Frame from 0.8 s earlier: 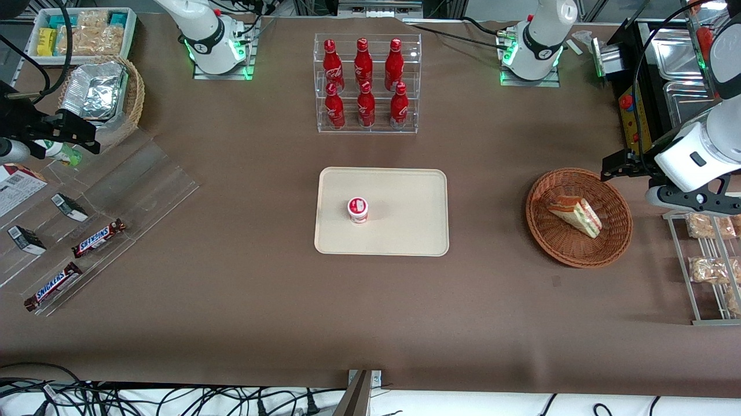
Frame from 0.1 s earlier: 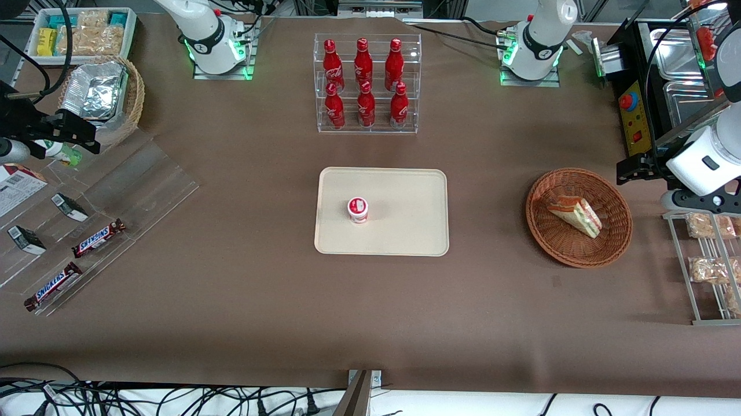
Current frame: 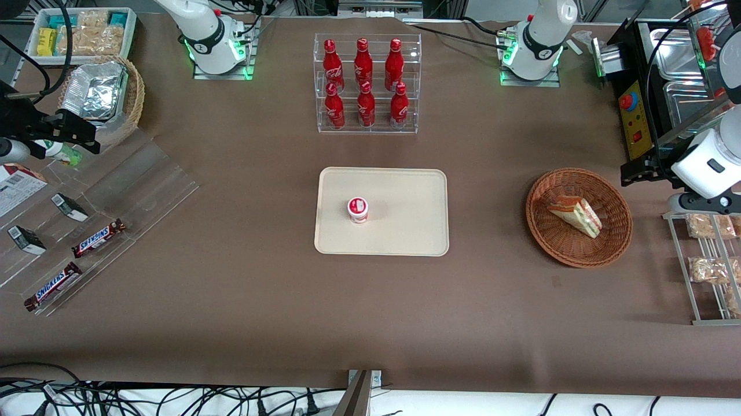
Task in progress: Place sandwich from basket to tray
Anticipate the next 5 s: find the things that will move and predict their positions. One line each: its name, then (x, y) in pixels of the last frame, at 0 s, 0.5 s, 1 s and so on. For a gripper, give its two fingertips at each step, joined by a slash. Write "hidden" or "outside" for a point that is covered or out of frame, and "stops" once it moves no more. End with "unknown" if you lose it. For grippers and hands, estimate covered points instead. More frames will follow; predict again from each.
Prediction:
wrapped triangular sandwich: (577, 215) (577, 215) (577, 215) (577, 215) (577, 215) (577, 215) (577, 215) (579, 215) (570, 212) (561, 210) (532, 203)
gripper: (624, 182)/(671, 184) (614, 199)/(654, 190) (593, 214)/(623, 196) (576, 216)/(599, 196) (570, 215)/(591, 195) (567, 224)/(586, 204) (568, 222)/(584, 209) (577, 212)/(583, 208) (587, 209)/(594, 207) (583, 207)/(590, 206) (532, 195)/(539, 196)

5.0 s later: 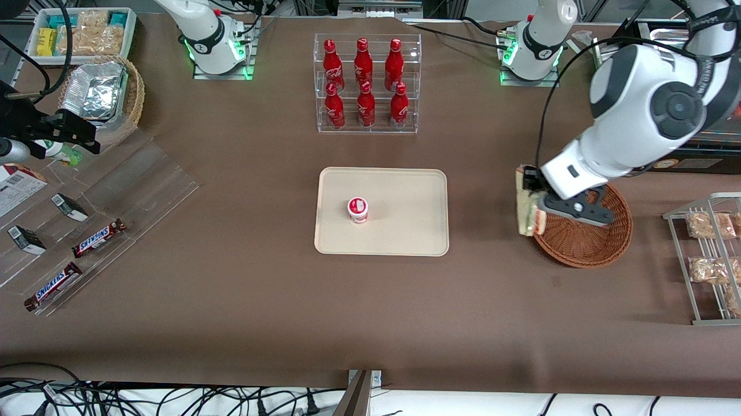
wrapped triangular sandwich: (529, 202) (476, 197) (445, 201) (432, 202) (420, 202) (414, 203) stops
gripper: (529, 194)/(536, 195) (476, 183)/(482, 185) (440, 189)/(446, 191) (424, 188)/(430, 189) (417, 195)/(422, 196) (412, 197)/(417, 198) (407, 197)/(424, 200) (405, 204)/(437, 208) (430, 219)/(466, 218) (473, 226)/(511, 219) (507, 225)/(545, 218)

